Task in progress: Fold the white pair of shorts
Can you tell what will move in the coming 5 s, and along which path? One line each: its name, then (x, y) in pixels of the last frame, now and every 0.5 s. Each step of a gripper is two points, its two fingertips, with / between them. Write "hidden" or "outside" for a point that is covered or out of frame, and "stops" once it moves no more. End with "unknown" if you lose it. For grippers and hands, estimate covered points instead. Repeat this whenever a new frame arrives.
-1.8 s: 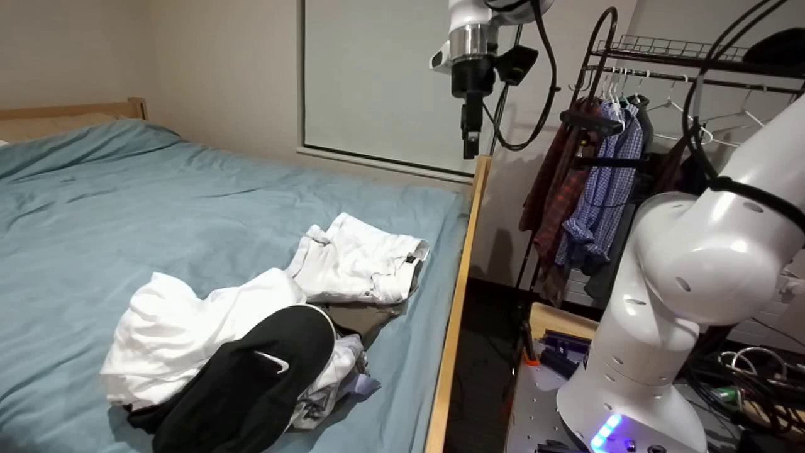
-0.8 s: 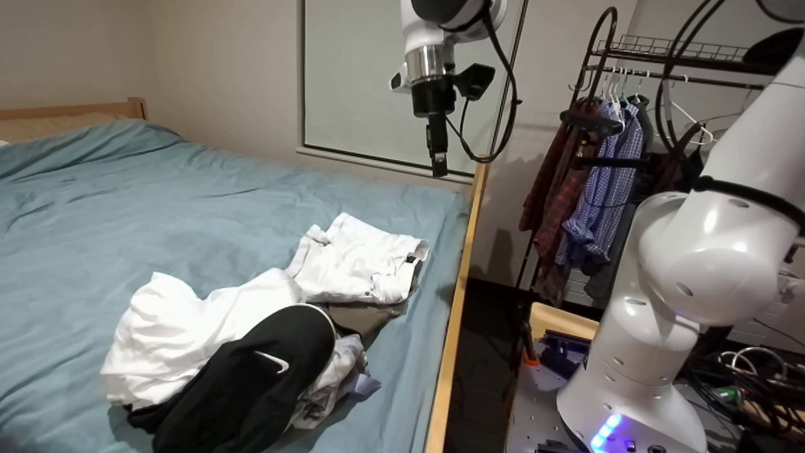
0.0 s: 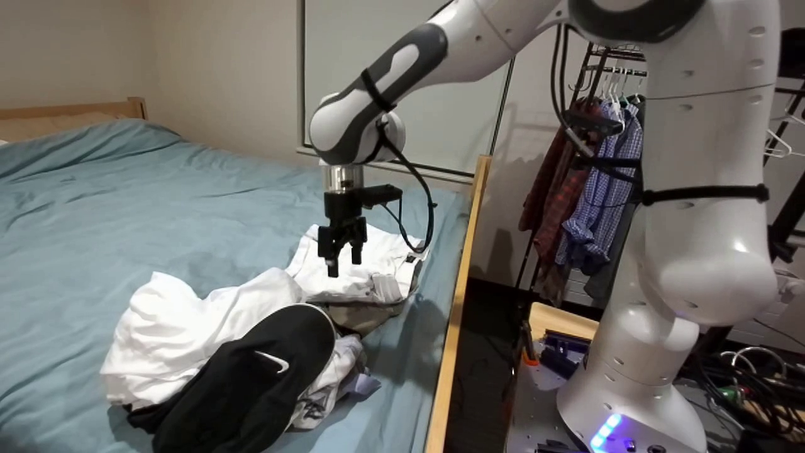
white shorts: (358, 262) (358, 262) (358, 262) (358, 261) (358, 261) (360, 256) (364, 233) (373, 233) (369, 243) (366, 252) (364, 258)
gripper: (357, 264)/(335, 276) (347, 283)/(319, 302) (360, 286)/(335, 309) (357, 292)/(346, 304) (354, 288)/(352, 289) (369, 266)/(368, 267) (383, 209)/(383, 210) (393, 197)/(392, 197) (397, 240)/(396, 240) (409, 218)/(408, 217) (391, 212)/(382, 209)

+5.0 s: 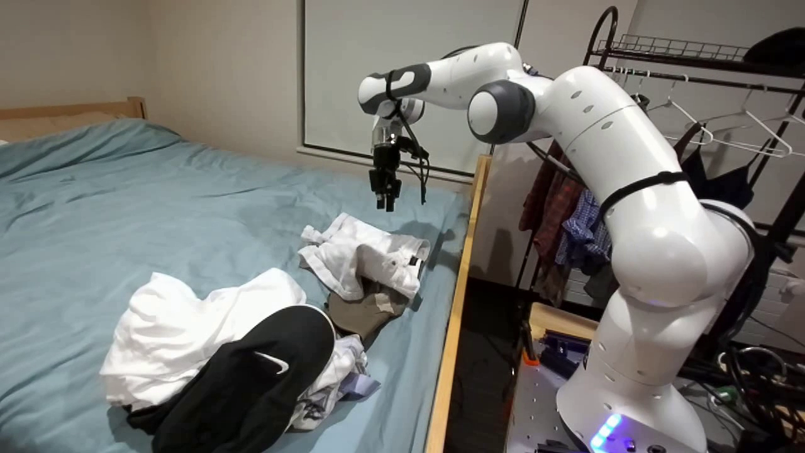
gripper: (391, 212)/(382, 209) (362, 214)/(346, 211) (318, 237)/(292, 246) (301, 250)/(269, 260) (287, 267)/(246, 272) (300, 297)/(258, 298) (292, 295)/(250, 291) (321, 311)/(282, 302) (350, 292)/(318, 275) (356, 278)/(330, 260) (370, 303)/(343, 297)

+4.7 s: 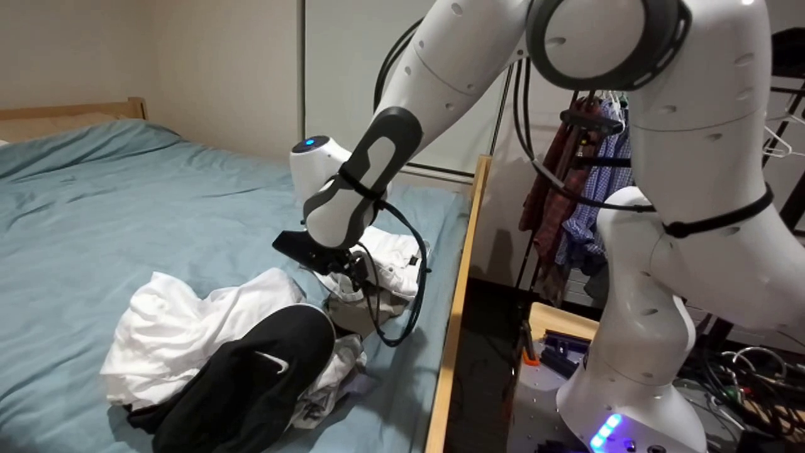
white shorts: (364, 258) (364, 258) (364, 258) (364, 258) (364, 258) (365, 257) (364, 255) (363, 252) (362, 248) (361, 242) (377, 223)
gripper: (357, 288)/(330, 273) (375, 303)/(350, 298) (374, 294)/(349, 291) (368, 287)/(342, 287) (349, 290)/(326, 293) (334, 291)/(326, 292) (314, 276)/(310, 275) (319, 253)/(315, 251) (320, 230)/(317, 228) (324, 224)/(321, 221) (365, 169)/(362, 167)

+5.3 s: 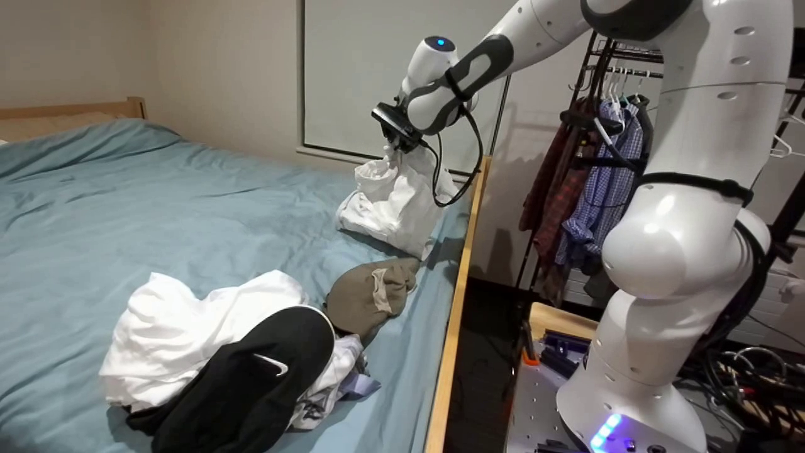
white shorts: (398, 204) (380, 220) (369, 230) (377, 224) (384, 221) (384, 226) (385, 230) stops
gripper: (392, 152)/(390, 150) (340, 202)/(337, 201) (327, 204)/(325, 203) (375, 180)/(373, 178) (371, 179)/(359, 169) (376, 184)/(356, 166) (391, 203)/(373, 187) (390, 203)/(372, 186) (390, 204)/(372, 188) (387, 224)/(369, 209) (385, 228)/(367, 214)

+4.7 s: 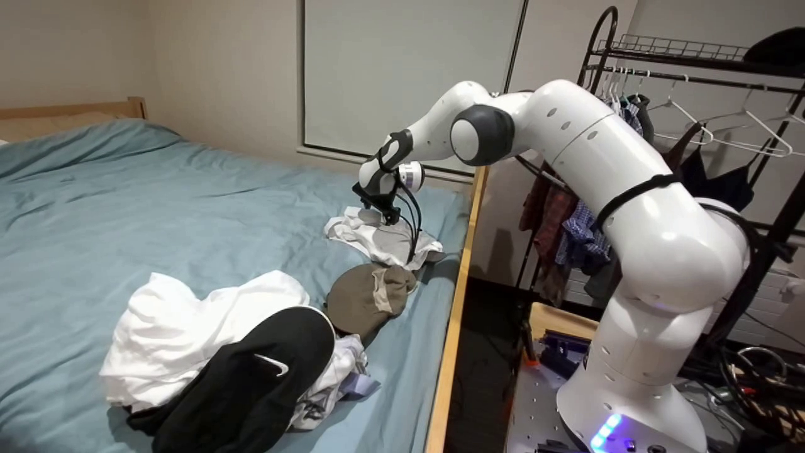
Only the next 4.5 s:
gripper: (386, 228)/(368, 214) (385, 228)/(367, 214) (398, 198)/(377, 187) (411, 177)/(388, 166) (411, 178)/(387, 168) (414, 152)/(387, 147) (430, 158)/(402, 161) (439, 168)/(414, 174) (428, 186)/(409, 197) (446, 206)/(439, 225)

